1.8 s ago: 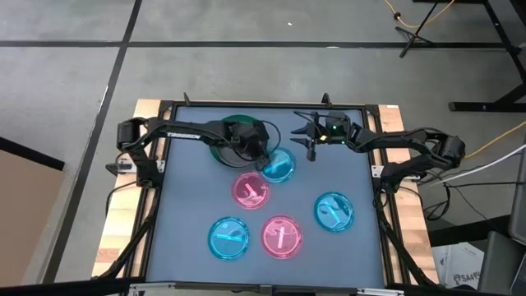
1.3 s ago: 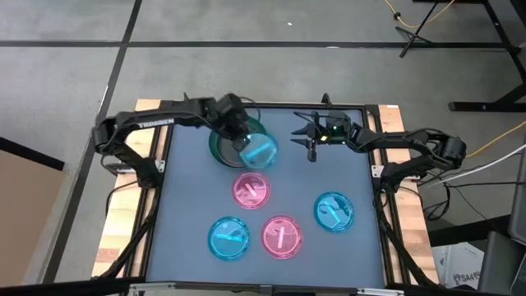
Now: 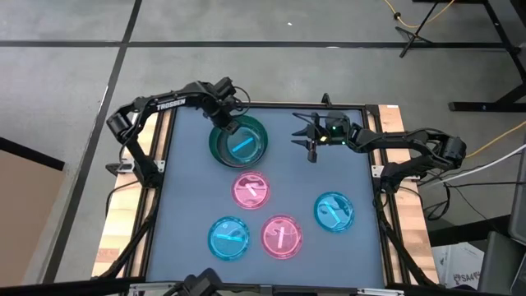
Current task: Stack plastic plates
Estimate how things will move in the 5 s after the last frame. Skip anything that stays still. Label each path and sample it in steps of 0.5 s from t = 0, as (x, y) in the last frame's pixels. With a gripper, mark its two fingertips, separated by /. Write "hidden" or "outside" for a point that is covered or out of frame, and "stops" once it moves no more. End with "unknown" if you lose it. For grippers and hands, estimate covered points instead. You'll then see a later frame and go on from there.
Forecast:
robot's left gripper: (232, 131)/(232, 131) (225, 131)/(225, 131) (231, 130)/(231, 130) (230, 129)/(231, 129) (229, 128)/(232, 131) (231, 129)/(233, 132) (238, 153)/(240, 156) (236, 194)/(237, 197) (229, 213)/(231, 217) stops

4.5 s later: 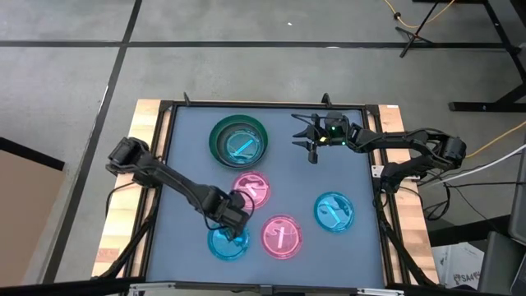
translucent blue plastic plate: (228, 238) (228, 238) (228, 239) (229, 240) (231, 238) (233, 242) (235, 245) stops

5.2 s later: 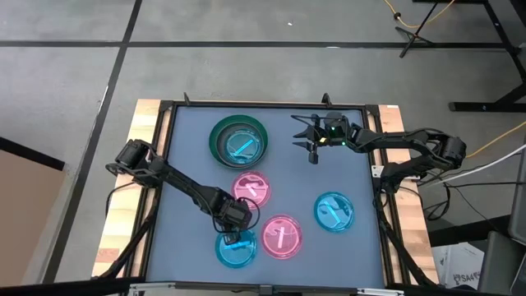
translucent blue plastic plate: (236, 247) (237, 246) (233, 240) (240, 215) (243, 179) (241, 145) stops
robot's left gripper: (233, 225)/(233, 225) (233, 224)/(233, 224) (230, 218)/(230, 218) (234, 195)/(234, 195) (236, 161)/(236, 161) (228, 131)/(228, 131) (231, 130)/(231, 130) (228, 131)/(228, 131) (227, 130)/(229, 132) (227, 130)/(230, 132) (228, 126)/(231, 128)

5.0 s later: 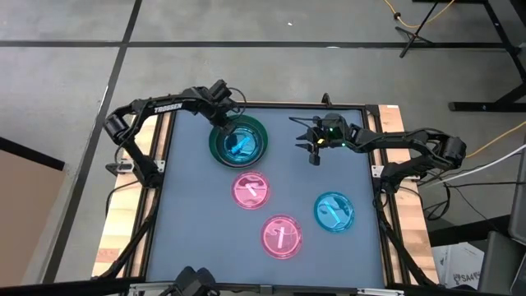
robot's left gripper: (228, 126)/(231, 128) (231, 121)/(234, 124) (245, 142)/(246, 146) (250, 156)/(251, 161) stops
robot's right gripper: (296, 145)/(297, 139) (296, 145)/(297, 140) (292, 162)/(291, 157) (293, 182)/(291, 176) (309, 192)/(307, 187) (328, 199)/(325, 194) (328, 194)/(325, 189) (328, 196)/(326, 191) (328, 198)/(325, 193) stops

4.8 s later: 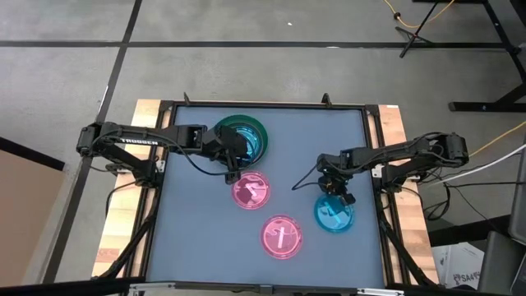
translucent blue plastic plate: (334, 212) (333, 212) (321, 207) (300, 188) (277, 163) (270, 151) (266, 145) stops
robot's left gripper: (251, 158)/(251, 163) (251, 158)/(251, 163) (251, 158)/(251, 163) (251, 158)/(251, 163) (251, 164)/(251, 169) (248, 143)/(251, 147) (253, 137)/(256, 141) (252, 136)/(255, 140) (253, 137)/(256, 141) (252, 135)/(255, 139) (253, 137)/(253, 137)
robot's right gripper: (328, 198)/(327, 195) (326, 196)/(326, 196) (316, 193)/(316, 193) (294, 172)/(294, 172) (282, 147)/(282, 147) (276, 134)/(276, 134) (273, 130)/(273, 130) stops

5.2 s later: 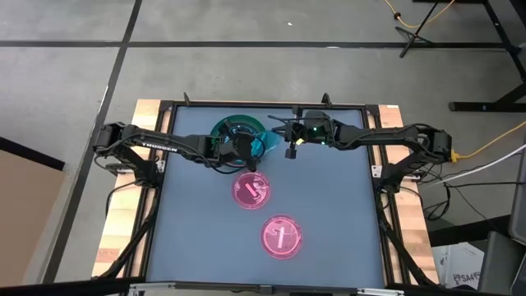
translucent blue plastic plate: (264, 144) (262, 143) (253, 141) (240, 139) (239, 141) (238, 144) (240, 145) stops
robot's left gripper: (253, 137)/(253, 137) (255, 136)/(255, 136) (246, 128)/(246, 128) (223, 122)/(223, 122) (225, 134)/(226, 134) (224, 137)/(225, 137) (228, 137)/(231, 138) (226, 136)/(232, 138) (226, 135)/(231, 137) (228, 135)/(233, 137) (244, 138)/(249, 142)
robot's right gripper: (273, 130)/(273, 130) (279, 132)/(280, 127) (297, 136)/(297, 131) stops

